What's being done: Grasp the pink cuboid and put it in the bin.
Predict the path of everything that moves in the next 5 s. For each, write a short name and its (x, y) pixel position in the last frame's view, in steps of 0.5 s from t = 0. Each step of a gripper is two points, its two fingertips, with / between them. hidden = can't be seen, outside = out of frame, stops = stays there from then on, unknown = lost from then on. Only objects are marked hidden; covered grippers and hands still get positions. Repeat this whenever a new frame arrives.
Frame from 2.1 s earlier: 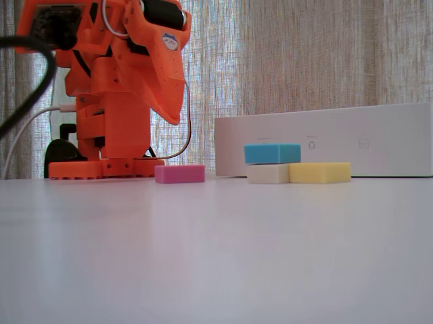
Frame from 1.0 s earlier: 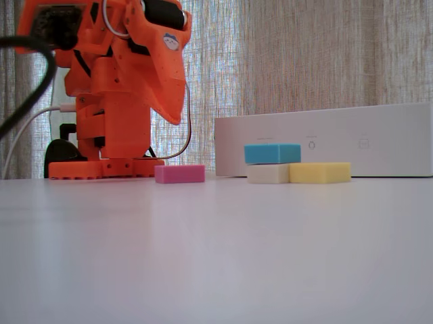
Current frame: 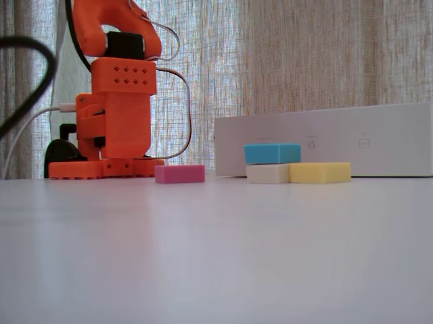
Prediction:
pink cuboid: (180, 174) (180, 174) (179, 172) (177, 168) (176, 165) (166, 164) (205, 99) (281, 37) (294, 89) hidden hidden
orange gripper: outside (164, 89)/(216, 62) (158, 112)/(214, 94) (152, 141)/(210, 133) (145, 170)/(206, 172) (146, 176)/(181, 179) (194, 108)/(210, 107) (273, 46)/(290, 39) (288, 107)/(306, 98) outside (187, 87)/(231, 1)

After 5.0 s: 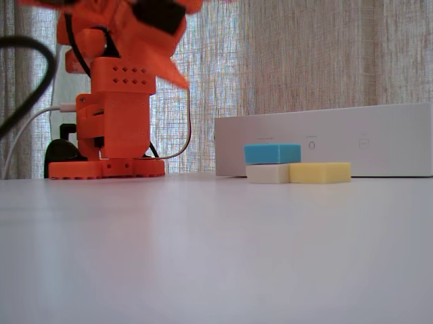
orange gripper: (187, 87)/(231, 1) (178, 104)/(205, 54) (169, 122)/(179, 108) (165, 129)/(169, 130) stops

